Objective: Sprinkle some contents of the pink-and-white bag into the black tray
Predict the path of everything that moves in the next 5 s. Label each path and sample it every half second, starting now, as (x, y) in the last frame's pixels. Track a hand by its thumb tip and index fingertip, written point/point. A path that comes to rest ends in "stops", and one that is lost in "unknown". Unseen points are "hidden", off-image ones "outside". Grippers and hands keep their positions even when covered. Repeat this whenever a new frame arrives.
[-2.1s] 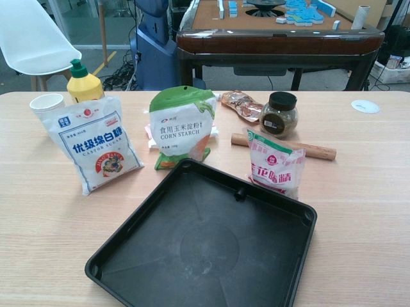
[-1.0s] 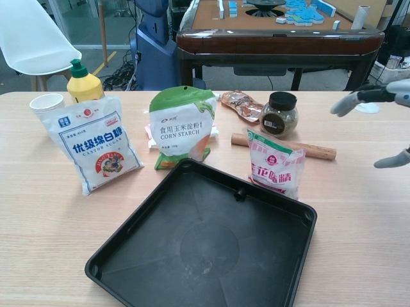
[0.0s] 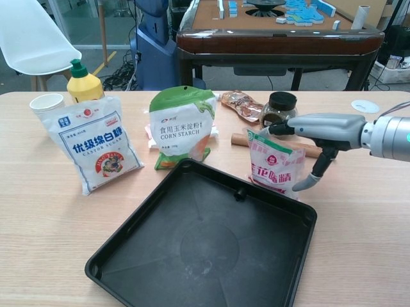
pink-and-white bag: (275, 165) (289, 164) (312, 163) (361, 179) (351, 207) (344, 212) (344, 212) (344, 212) (344, 210) (343, 195) (333, 148)
silver five-fingered robot hand: (294, 189)/(259, 136) (299, 178)/(276, 137) (317, 166)/(304, 136) (366, 182)/(356, 147) (367, 210)/(340, 175) (374, 227)/(340, 167) (372, 230)/(339, 181) (362, 239)/(330, 185) (352, 236)/(328, 184) (346, 218)/(330, 172) (339, 171)/(315, 127)

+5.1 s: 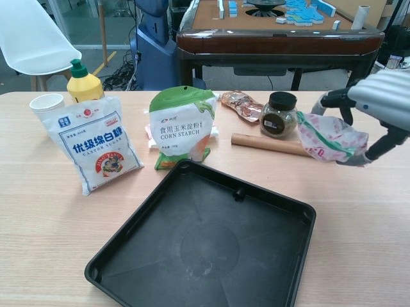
pink-and-white bag: (331, 138) (278, 139) (253, 156) (251, 163) (255, 165) (259, 172) (267, 167) (290, 156) (323, 156) (346, 176) (345, 191)
silver five-fingered robot hand: (337, 161)/(313, 118) (296, 149)/(266, 120) (273, 151)/(248, 129) (269, 151)/(246, 133) (271, 152)/(249, 136) (275, 160)/(254, 143) (285, 164)/(266, 139) (302, 171)/(287, 135) (321, 181)/(318, 141) (340, 202)/(345, 163) (343, 216)/(344, 176)

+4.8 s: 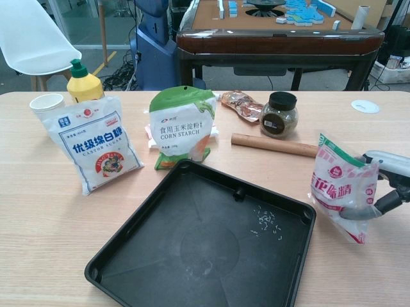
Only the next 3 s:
pink-and-white bag: (344, 189) (347, 194) (347, 195) (347, 197) (346, 200) stops
silver five-fingered robot hand: (341, 214)/(343, 175) (346, 219)/(346, 177) (348, 217)/(346, 173) (354, 221)/(341, 170) (378, 220)/(343, 169) (405, 182)/(391, 126) outside

